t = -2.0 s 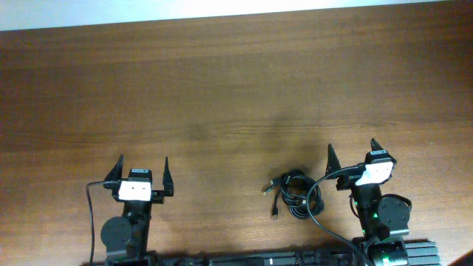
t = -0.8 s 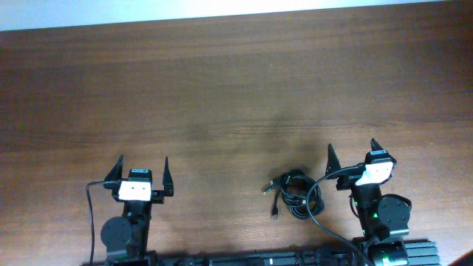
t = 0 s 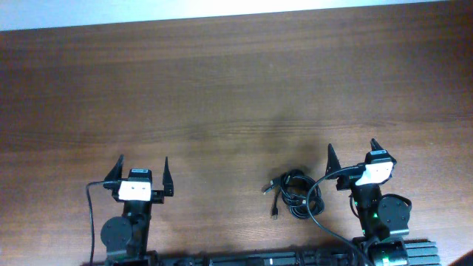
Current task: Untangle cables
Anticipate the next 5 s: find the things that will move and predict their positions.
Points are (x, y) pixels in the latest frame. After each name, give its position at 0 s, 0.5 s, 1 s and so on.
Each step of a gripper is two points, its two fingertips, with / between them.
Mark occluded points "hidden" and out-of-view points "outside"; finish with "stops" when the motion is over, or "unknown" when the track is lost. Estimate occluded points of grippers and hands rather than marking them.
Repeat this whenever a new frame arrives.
robot's left gripper: (124, 155)/(165, 158) (124, 155)/(165, 158) (124, 158)/(165, 160) (121, 154)/(163, 156) (120, 146)/(162, 150) (118, 145)/(160, 148) (120, 140)/(161, 143) stops

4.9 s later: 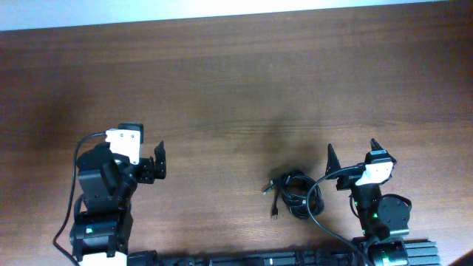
robot's left gripper: (121, 140)/(162, 144) (123, 139)/(163, 143) (129, 131)/(167, 136) (129, 133)/(168, 137) (149, 124)/(186, 135) (161, 122)/(196, 135) (161, 121)/(196, 135) (161, 120)/(196, 134) (162, 106)/(198, 122) (177, 97)/(210, 117) (222, 114)/(243, 141)

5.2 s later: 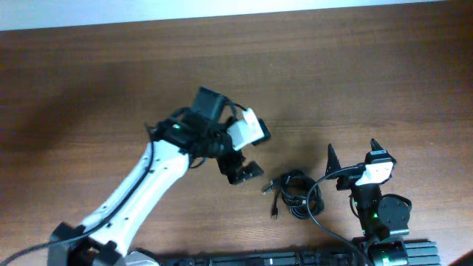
black cable bundle: (297, 194) (297, 194) (297, 194) (297, 194) (297, 193) (295, 187) (285, 159) (285, 124) (285, 88) (288, 81) (290, 76)
robot's left gripper: (248, 139)/(261, 171) (277, 158)/(282, 194) (263, 138)/(274, 172) (239, 121)/(260, 146) (216, 96)/(241, 116) (204, 85)/(230, 104) (219, 88)/(242, 104) (264, 93)/(279, 104) (270, 87)/(286, 91) (270, 93)/(286, 94) (277, 92)/(278, 92)
robot's right gripper: (331, 145)/(370, 139) (331, 144)/(370, 139) (335, 157)/(375, 151) (306, 161)/(335, 157) (288, 180)/(312, 176) (296, 187)/(320, 179) (294, 135)/(294, 135) (311, 74)/(311, 74) (299, 80)/(299, 80) (305, 70)/(305, 70) (306, 69)/(307, 69)

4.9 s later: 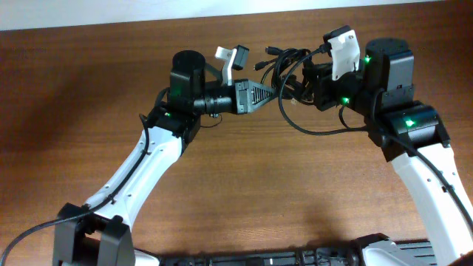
black cable bundle: (290, 75) (288, 81) (285, 86) (257, 50) (282, 89) (277, 88) (269, 82) (270, 83) (281, 99) (291, 93) (293, 90)
robot's left gripper: (277, 93)/(277, 93) (279, 88)/(279, 88) (263, 97)/(263, 97) (255, 65)/(255, 65) (262, 104)/(262, 104) (268, 110)/(268, 110) (247, 57)/(247, 57) (253, 92)/(253, 92) (271, 75)/(267, 114) (267, 50)/(278, 81) (233, 59)/(259, 102)
robot's right gripper: (307, 69)/(307, 69) (306, 70)/(306, 69) (300, 76)/(300, 76) (301, 76)/(326, 63) (292, 97)/(309, 72) (297, 83)/(297, 83) (298, 113)/(298, 113) (295, 99)/(311, 66) (294, 104)/(295, 103) (308, 93)/(308, 93) (306, 93)/(306, 93)

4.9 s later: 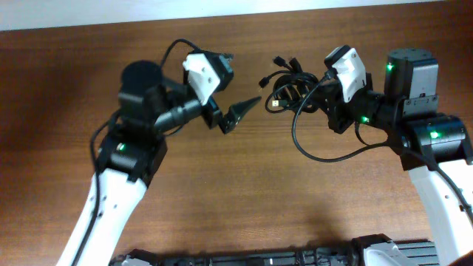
black cable bundle: (294, 89) (283, 100) (280, 105) (272, 92) (274, 92) (265, 81) (251, 69) (271, 82) (272, 84) (249, 69) (274, 83)
robot's left gripper: (234, 58)/(260, 97) (270, 89)/(282, 126) (273, 99)/(278, 112) (266, 91)/(267, 93) (268, 87)/(269, 88) (241, 63)/(242, 64) (223, 56)/(224, 56) (264, 71)/(265, 72) (269, 75)/(270, 76) (229, 60)/(230, 60) (261, 75)/(262, 76)
robot's right gripper: (310, 91)/(310, 91) (290, 105)/(290, 104) (288, 107)/(288, 107) (284, 121)/(295, 91) (295, 97)/(296, 95) (301, 105)/(301, 105) (310, 105)/(316, 99) (297, 113)/(315, 87) (303, 101)/(303, 101) (313, 103)/(340, 87) (299, 116)/(325, 92)

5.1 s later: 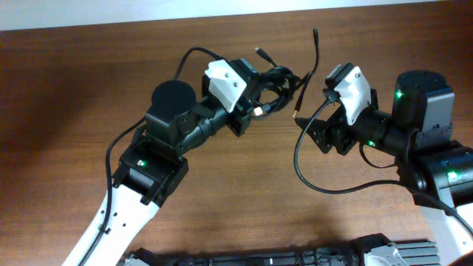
black cable bundle: (278, 86) (287, 117) (291, 121) (299, 126) (306, 146) (315, 141) (332, 112) (330, 91) (306, 109) (296, 72) (305, 89)
robot's left gripper: (265, 78)/(266, 79) (281, 107)/(282, 108) (284, 114)/(285, 116) (289, 112)/(290, 113) (297, 142)/(297, 143) (290, 87)/(299, 143) (246, 62)/(282, 95) (270, 69)/(297, 115) (291, 102)/(293, 107) (270, 75)/(272, 77) (285, 89)/(286, 91)
robot's right gripper: (297, 119)/(322, 92) (328, 100)/(365, 82) (315, 106)/(358, 80) (310, 149)/(345, 110) (308, 161)/(328, 127) (320, 141)/(320, 141) (339, 110)/(339, 110) (336, 95)/(337, 94) (322, 115)/(322, 114) (328, 113)/(354, 99) (327, 104)/(353, 92)

